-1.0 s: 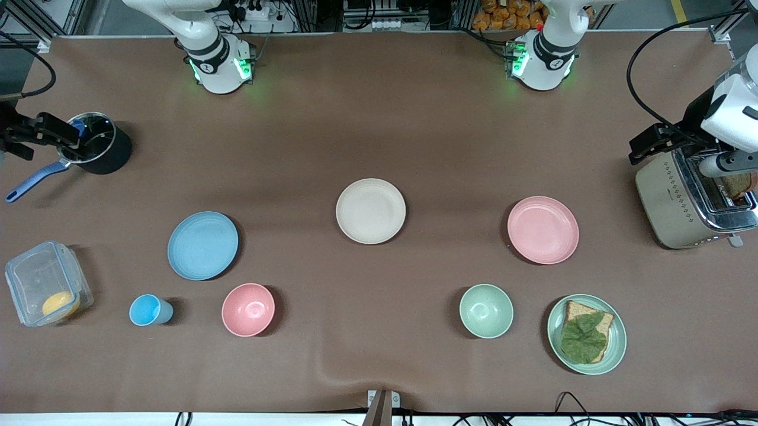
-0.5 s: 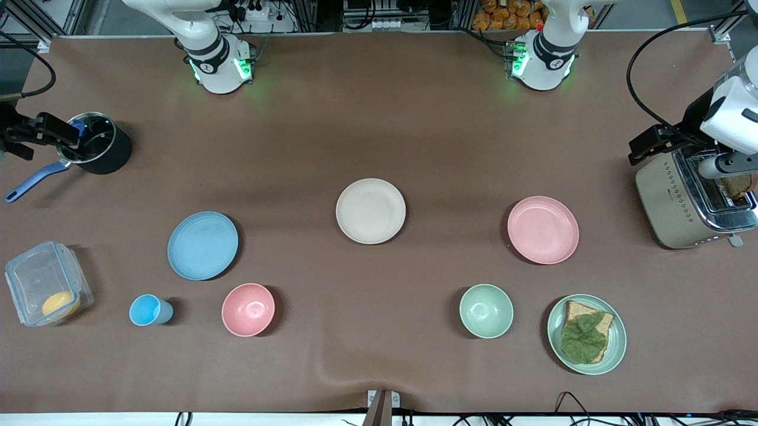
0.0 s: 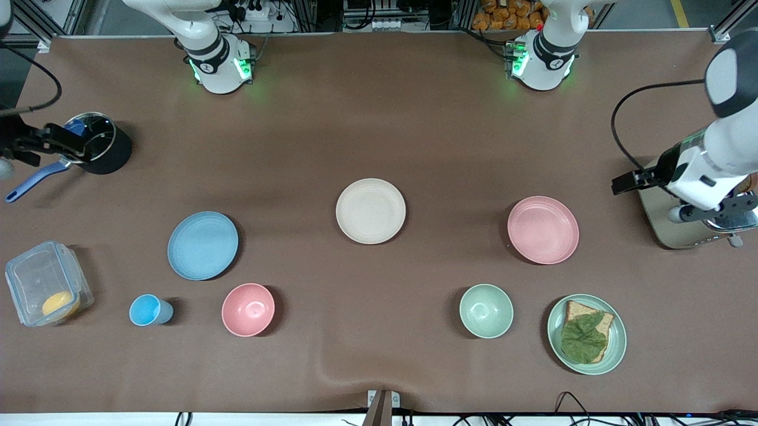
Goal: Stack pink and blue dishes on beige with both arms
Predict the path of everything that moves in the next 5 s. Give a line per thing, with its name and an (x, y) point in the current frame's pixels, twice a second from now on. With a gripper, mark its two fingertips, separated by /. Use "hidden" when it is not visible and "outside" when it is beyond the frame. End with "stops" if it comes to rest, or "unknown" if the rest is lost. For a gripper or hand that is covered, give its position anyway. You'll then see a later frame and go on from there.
blue plate: (203, 245) (203, 245) (203, 245) (203, 245) (204, 244) (206, 243) (208, 243) (210, 231) (206, 221) (219, 211) (239, 205)
pink plate: (542, 230) (542, 230) (542, 230) (542, 230) (540, 230) (537, 230) (534, 230) (464, 202) (402, 198) (381, 213) (372, 210)
robot's left gripper: (615, 192)/(655, 184) (595, 206)/(632, 199) (574, 211)/(607, 206) (569, 221)/(598, 214) (567, 224)/(590, 219) (573, 224)/(580, 223) (569, 224)/(571, 224) (502, 198)/(503, 198) (434, 186)/(436, 186) (412, 202)/(414, 202) (402, 197)/(403, 197)
robot's right gripper: (42, 162)/(89, 160) (111, 191)/(152, 185) (142, 210)/(177, 205) (152, 231)/(182, 230) (159, 242)/(187, 244) (172, 243)/(183, 244) (176, 239)/(178, 239) (173, 227)/(175, 227) (169, 217)/(171, 217) (184, 207)/(186, 207) (204, 202)/(205, 202)

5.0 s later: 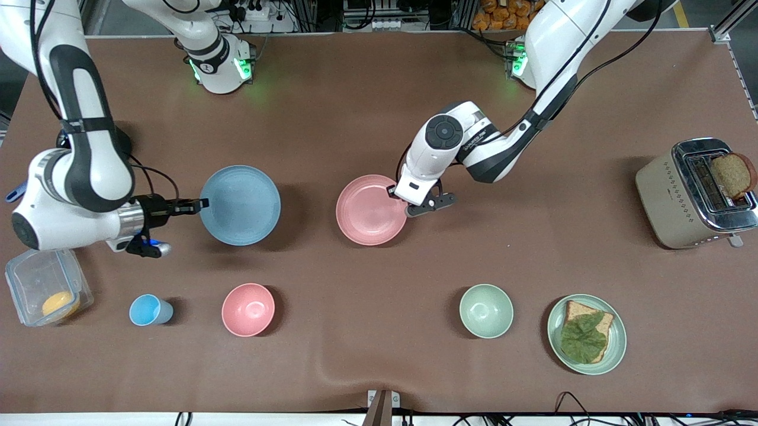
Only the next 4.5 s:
blue plate: (240, 205) (267, 201) (295, 197) (322, 193) (338, 198) (354, 204) (370, 209) stops
robot's left gripper: (402, 198)/(403, 197) (402, 198)/(404, 197) (396, 199)/(407, 196) (443, 230)/(473, 216) (539, 248)/(574, 233) (577, 238)/(615, 222) (623, 219)/(666, 208) (655, 180)/(701, 176) (654, 159)/(701, 156) (623, 156)/(670, 152)
robot's right gripper: (206, 201)/(207, 201) (227, 195)/(228, 195) (252, 187)/(254, 187) (288, 187)/(289, 187) (321, 191)/(323, 191) (338, 191)/(339, 191) (334, 192)/(344, 194) (254, 200)/(283, 207) (135, 199)/(170, 197) (71, 161)/(115, 158)

